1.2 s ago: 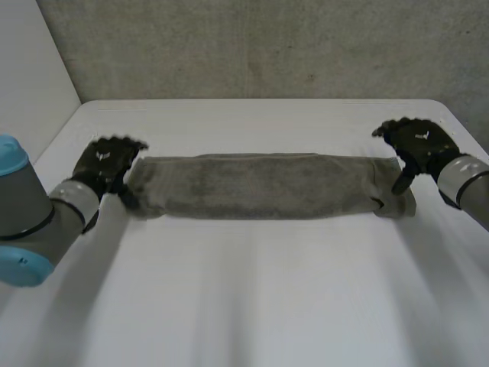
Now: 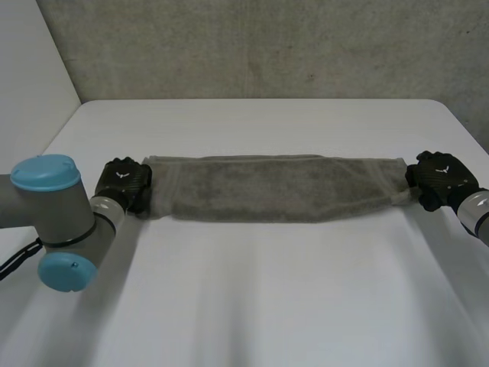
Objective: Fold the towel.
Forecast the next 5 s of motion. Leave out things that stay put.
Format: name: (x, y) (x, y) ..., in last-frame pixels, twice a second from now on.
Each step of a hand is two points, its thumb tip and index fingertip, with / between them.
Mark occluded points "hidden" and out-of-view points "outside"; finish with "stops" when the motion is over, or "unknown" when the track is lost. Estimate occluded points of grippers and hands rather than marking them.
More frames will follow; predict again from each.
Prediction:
grey towel: (274, 187) (280, 187) (291, 188) (286, 189) (253, 191) (263, 196) (283, 202) (303, 208) (303, 211) (298, 214) (293, 216)
left robot hand: (142, 209)/(148, 183) (145, 219)/(152, 180) (138, 227)/(146, 171) (129, 222)/(137, 163) (133, 222)/(142, 162) (148, 223)/(157, 161) (166, 224)/(175, 161) (184, 226)/(193, 161) (213, 227)/(223, 162) (245, 229)/(256, 162) (276, 230)/(289, 162)
right robot hand: (418, 197)/(409, 183) (430, 195)/(423, 180) (433, 170)/(421, 151) (376, 150)/(351, 122) (252, 197)/(213, 162) (270, 210)/(236, 179) (323, 215)/(299, 189) (376, 220)/(363, 199) (371, 225)/(357, 194) (350, 229)/(335, 185) (330, 234)/(313, 177)

